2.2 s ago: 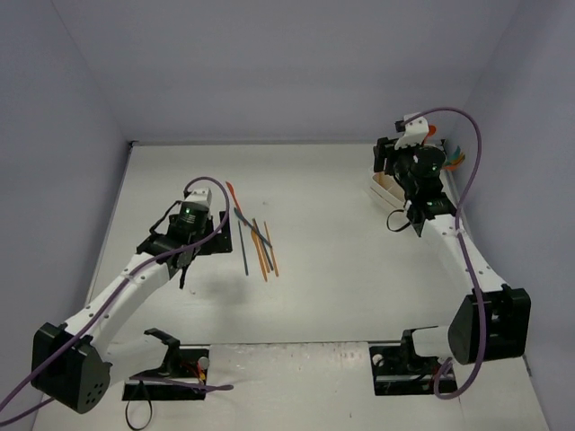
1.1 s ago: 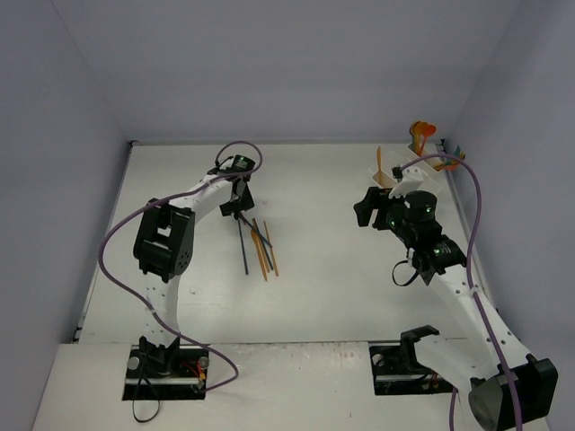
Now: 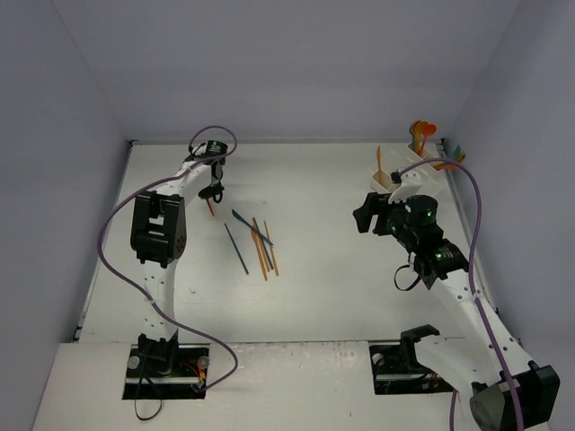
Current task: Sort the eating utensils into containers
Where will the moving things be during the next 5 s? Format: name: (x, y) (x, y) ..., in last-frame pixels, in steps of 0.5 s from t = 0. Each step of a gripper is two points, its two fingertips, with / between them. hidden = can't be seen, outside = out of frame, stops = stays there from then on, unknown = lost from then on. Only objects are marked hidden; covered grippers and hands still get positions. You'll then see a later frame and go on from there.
red-orange plastic knife: (207, 195) (243, 175) (279, 169) (295, 180) (307, 174) (356, 156) (386, 155) (384, 163) (380, 167) stops
robot's left gripper: (206, 198)/(208, 198) (223, 167)/(226, 168) (276, 178)/(279, 179) (291, 187)/(293, 189) (279, 185)/(299, 198) (228, 210)/(255, 212) (211, 228)/(239, 225) (215, 234)/(242, 228) (231, 248)/(249, 243) (253, 259)/(263, 257) (255, 263)/(262, 261)
robot's right gripper: (354, 212)/(378, 209) (336, 187)/(359, 182) (305, 157)/(326, 151) (296, 157)/(306, 155) (304, 155)/(306, 154) (375, 127)/(378, 126) (386, 135)/(388, 135) (381, 150)/(386, 149) (380, 142)/(399, 141) (368, 169)/(388, 169) (365, 175)/(386, 175)

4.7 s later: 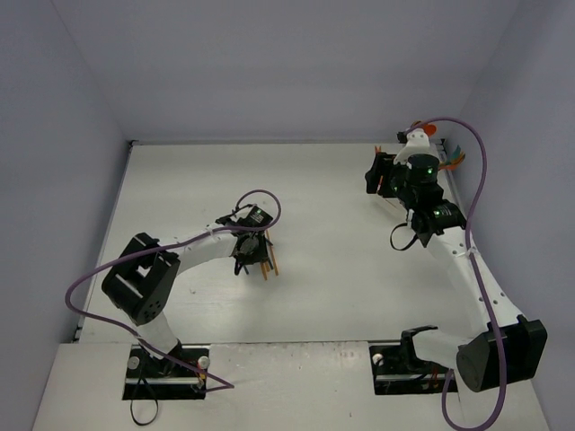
light orange plastic knife: (259, 255) (257, 255) (248, 257) (234, 246) (264, 201) (276, 209) (291, 194) (362, 149) (380, 158) (377, 164) (373, 170)
robot's left gripper: (254, 262)/(263, 260) (254, 263)/(260, 262) (247, 264)/(249, 264) (235, 254)/(238, 253) (258, 218)/(260, 219) (272, 219)/(275, 221) (264, 215)/(285, 225) (236, 235)/(265, 235) (225, 243)/(254, 239) (225, 243)/(254, 239) (230, 249)/(257, 240)
robot's right gripper: (367, 174)/(387, 174) (364, 176)/(385, 175) (362, 179)/(383, 178) (341, 183)/(362, 179) (283, 187)/(300, 178) (272, 191)/(280, 188) (281, 182)/(283, 181) (357, 137)/(360, 136) (378, 139)/(380, 138) (374, 158)/(377, 157) (377, 146)/(397, 142)

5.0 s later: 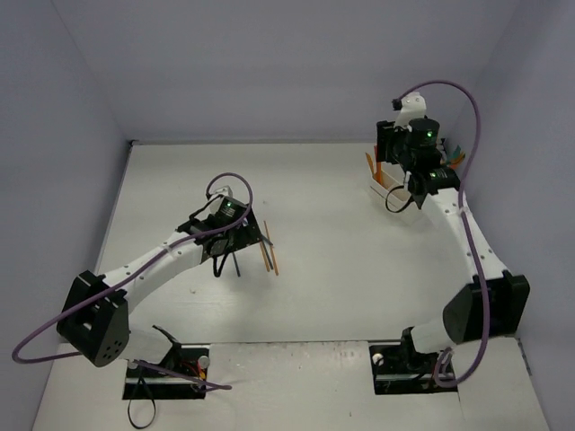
blue plastic knife: (252, 227) (252, 227) (252, 227) (252, 227) (249, 226) (248, 221) (269, 210) (278, 208) (279, 209) (280, 208) (308, 192)
robot's left gripper: (231, 246)/(258, 236) (249, 231)/(258, 226) (249, 228)/(255, 223) (249, 230)/(254, 226) (247, 232)/(249, 230) (248, 209)/(251, 209) (279, 206)/(281, 207) (283, 206)/(286, 208) (280, 207)/(282, 208) (284, 205)/(286, 206) (284, 205)/(289, 208)
robot's right gripper: (381, 143)/(403, 140) (376, 167)/(400, 166) (370, 174)/(396, 172) (369, 179)/(395, 177) (369, 180)/(395, 177) (336, 183)/(359, 175) (289, 184)/(307, 177) (274, 190)/(287, 185) (288, 180)/(304, 176) (284, 184)/(295, 181) (285, 183)/(288, 182)

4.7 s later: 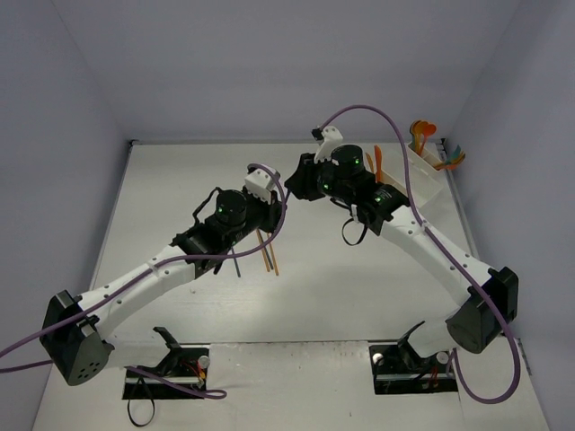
blue plastic knife: (280, 207) (327, 181) (370, 158) (383, 159) (383, 166) hidden (376, 169) hidden hidden (376, 169) (376, 169)
blue chopstick: (233, 251) (233, 251) (233, 251) (233, 251) (233, 251) (233, 251) (238, 244) (256, 224) (273, 203) (282, 207) (312, 194)
robot's left gripper: (285, 205)/(287, 206) (276, 203)/(295, 212) (237, 221)/(262, 221) (219, 243)/(244, 238) (217, 251)/(242, 245) (220, 260)/(238, 254) (232, 259)/(238, 257) (234, 255)/(237, 255) (265, 221)/(268, 221) (274, 222)/(276, 223) (267, 217)/(283, 227)
robot's right gripper: (285, 184)/(291, 182) (291, 180)/(293, 180) (367, 138)/(370, 138) (381, 136)/(383, 135) (377, 154)/(380, 153) (366, 155)/(386, 152) (371, 157)/(395, 157) (341, 174)/(364, 170) (285, 187)/(303, 181) (276, 188)/(288, 185) (287, 183)/(290, 183)

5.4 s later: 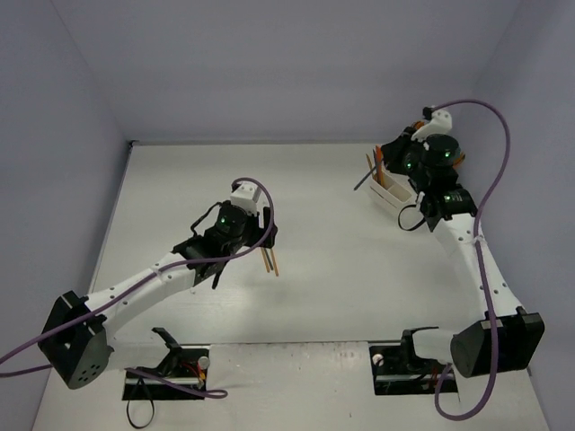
blue chopstick: (373, 171) (413, 174) (413, 181) (415, 187) (417, 192) stops
orange chopstick: (261, 245) (261, 245) (261, 245) (261, 245) (261, 245) (261, 245) (260, 246) (255, 248) (250, 242) (249, 214) (265, 214)
robot's left gripper: (252, 223)/(276, 227) (239, 235)/(263, 234) (237, 240)/(260, 238) (238, 252)/(261, 248) (243, 257)/(260, 253) (249, 256)/(264, 252) (254, 254)/(262, 251) (253, 255)/(258, 254) (241, 262)/(244, 262) (244, 229)/(246, 230) (258, 227)/(260, 228)
robot's right gripper: (383, 146)/(386, 147) (431, 153)/(433, 154) (423, 166)/(425, 168) (417, 163)/(432, 170) (418, 149)/(442, 156) (405, 159)/(430, 165) (400, 161)/(425, 167) (398, 163)/(424, 169) (369, 168)/(394, 170) (295, 180)/(315, 176) (263, 190)/(277, 187)

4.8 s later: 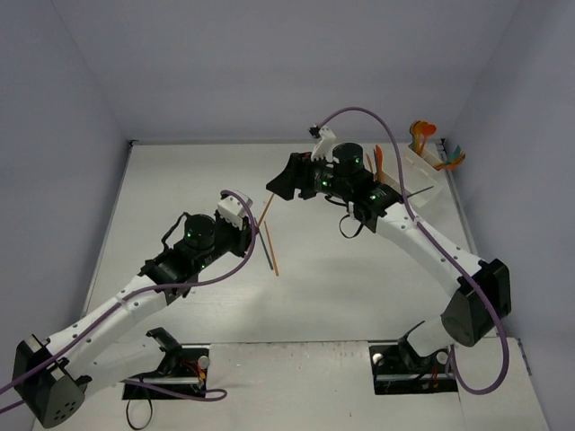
orange chopstick: (263, 215) (269, 213) (295, 198) (386, 168) (409, 176) (411, 180) (415, 190) (416, 192) hidden hidden hidden
blue chopstick: (263, 243) (263, 243) (263, 243) (263, 243) (263, 243) (263, 243) (263, 243) (263, 243) (262, 244) (256, 249) (246, 257)
robot's left gripper: (256, 227)/(258, 228) (260, 227)/(262, 228) (245, 219)/(270, 228) (244, 239)/(269, 240) (240, 242)/(265, 241) (240, 246)/(265, 245) (241, 249)/(266, 246) (250, 250)/(264, 247) (252, 249)/(266, 246) (257, 252)/(260, 251) (248, 245)/(250, 245)
robot's right gripper: (267, 186)/(284, 182) (267, 191)/(269, 191) (305, 168)/(307, 168) (415, 148)/(417, 149) (425, 155)/(428, 156) (417, 166)/(420, 167) (412, 161)/(429, 167) (398, 157)/(422, 163) (385, 170)/(410, 175) (379, 176)/(406, 179) (347, 179)/(370, 177)

